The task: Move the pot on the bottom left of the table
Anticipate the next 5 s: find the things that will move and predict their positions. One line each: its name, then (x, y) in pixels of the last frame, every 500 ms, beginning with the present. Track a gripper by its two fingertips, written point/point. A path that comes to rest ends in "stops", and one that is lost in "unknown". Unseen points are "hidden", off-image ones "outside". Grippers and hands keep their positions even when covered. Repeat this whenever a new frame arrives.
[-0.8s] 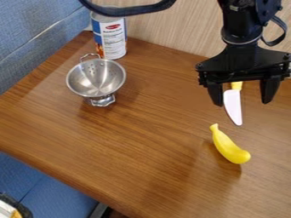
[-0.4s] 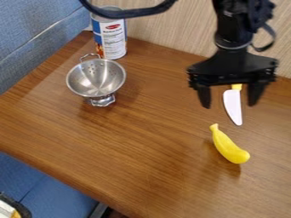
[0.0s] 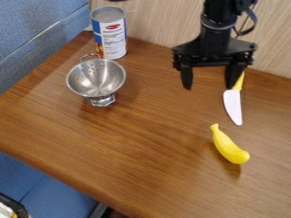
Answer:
small steel colander pot: (96, 81) (96, 81) (96, 81) (96, 81) (96, 81) (93, 81) (89, 82) (68, 88) (35, 98) (27, 107) (32, 108)
black robot gripper: (188, 89)/(229, 88) (161, 84)/(197, 84) (135, 78)/(166, 80) (121, 78)/(147, 80) (115, 82)/(137, 85) (113, 82)/(129, 85) (111, 83)/(120, 85) (91, 89)/(99, 91) (61, 99)/(68, 101) (50, 109)/(58, 110) (56, 108)/(64, 109)

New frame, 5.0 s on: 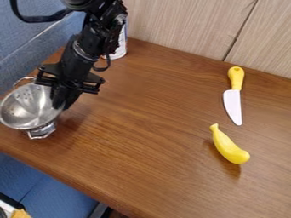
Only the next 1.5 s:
black robot gripper: (56, 108)/(64, 109) (46, 108)/(74, 112) (52, 105)/(86, 106) (73, 89)/(110, 87)

